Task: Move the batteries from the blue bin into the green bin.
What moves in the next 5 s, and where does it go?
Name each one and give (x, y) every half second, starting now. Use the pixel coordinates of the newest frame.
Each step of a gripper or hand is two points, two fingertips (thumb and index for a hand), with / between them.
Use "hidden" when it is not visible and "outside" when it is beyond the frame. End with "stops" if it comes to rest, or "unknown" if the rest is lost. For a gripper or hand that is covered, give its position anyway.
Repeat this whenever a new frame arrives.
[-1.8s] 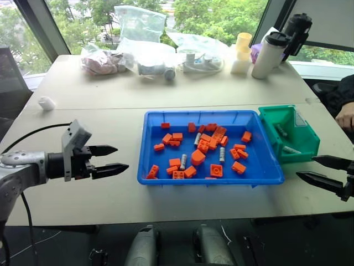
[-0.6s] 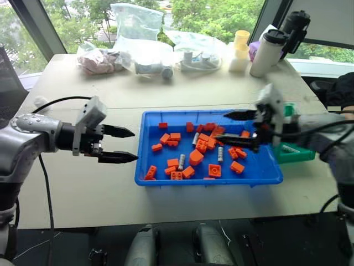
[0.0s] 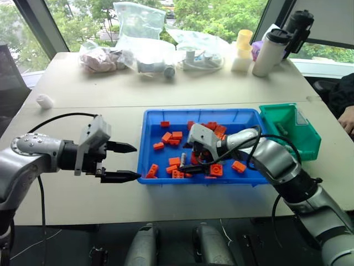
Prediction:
grey battery: (183, 161) (183, 161) (183, 160) (184, 159) (223, 147) (263, 135) (297, 128) (291, 135) (287, 140) stops
orange brick: (190, 172) (188, 172) (196, 172) (204, 172) stops
left gripper: (137, 150)/(142, 176) (138, 146)/(145, 170) (140, 144)/(147, 168) (143, 141)/(151, 165) (162, 135)/(169, 159) (182, 129)/(187, 154) (196, 124)/(199, 150) (179, 129)/(182, 155) (165, 130)/(168, 156) (161, 130)/(167, 155) (162, 132)/(169, 156)
right gripper: (183, 146)/(178, 169) (183, 147)/(177, 170) (183, 150)/(179, 168) (184, 152)/(180, 167) (222, 142)/(218, 152) (260, 131)/(256, 137) (289, 125)/(284, 127) (255, 134)/(243, 140) (219, 139)/(201, 151) (199, 131)/(182, 141) (197, 130)/(183, 140)
human hand: (339, 121)/(343, 130) outside outside outside outside outside outside outside outside (318, 89)/(309, 85) (319, 96)/(310, 89)

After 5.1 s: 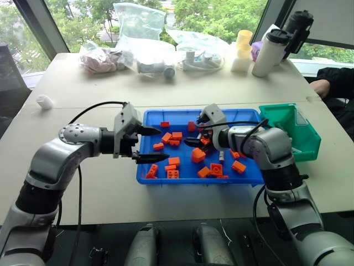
grey battery: (197, 139) (201, 136) (199, 139) (197, 141) (210, 117) (274, 116) (295, 121) hidden (279, 129) hidden hidden
grey battery: (222, 154) (222, 154) (222, 154) (222, 154) (225, 155) (225, 155) (225, 155) (225, 155) (225, 155) (230, 139) (235, 120)
left gripper: (162, 132)/(170, 156) (164, 132)/(171, 156) (164, 132)/(172, 156) (164, 133)/(173, 156) (164, 124)/(174, 146) (198, 116)/(206, 142) (203, 116)/(209, 144) (179, 128)/(181, 156) (174, 135)/(175, 162) (176, 129)/(179, 156) (178, 121)/(184, 146)
right gripper: (197, 130)/(184, 141) (200, 126)/(187, 135) (198, 132)/(189, 138) (196, 137)/(191, 141) (200, 108)/(197, 112) (268, 112)/(264, 116) (292, 116)/(288, 119) (259, 119)/(246, 135) (235, 134)/(227, 155) (234, 127)/(228, 144) (238, 114)/(233, 124)
human hand: (320, 98)/(311, 90) (321, 100)/(311, 91) (322, 101)/(313, 93) (322, 102)/(314, 94) (324, 101)/(315, 93) (321, 97)/(312, 90) (321, 96)/(313, 90) (325, 100)/(315, 93) stops

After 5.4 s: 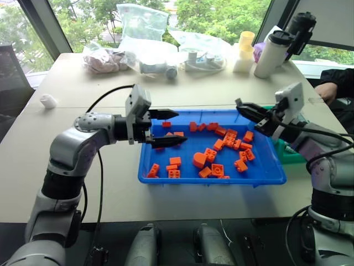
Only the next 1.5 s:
grey battery: (240, 105) (279, 114) (295, 134) (291, 143)
left gripper: (179, 114)/(188, 139) (192, 112)/(199, 136) (189, 109)/(197, 132) (154, 99)/(164, 119)
right gripper: (241, 104)/(236, 108) (279, 110)/(276, 116) (294, 113)/(292, 120) (298, 101)/(296, 106)

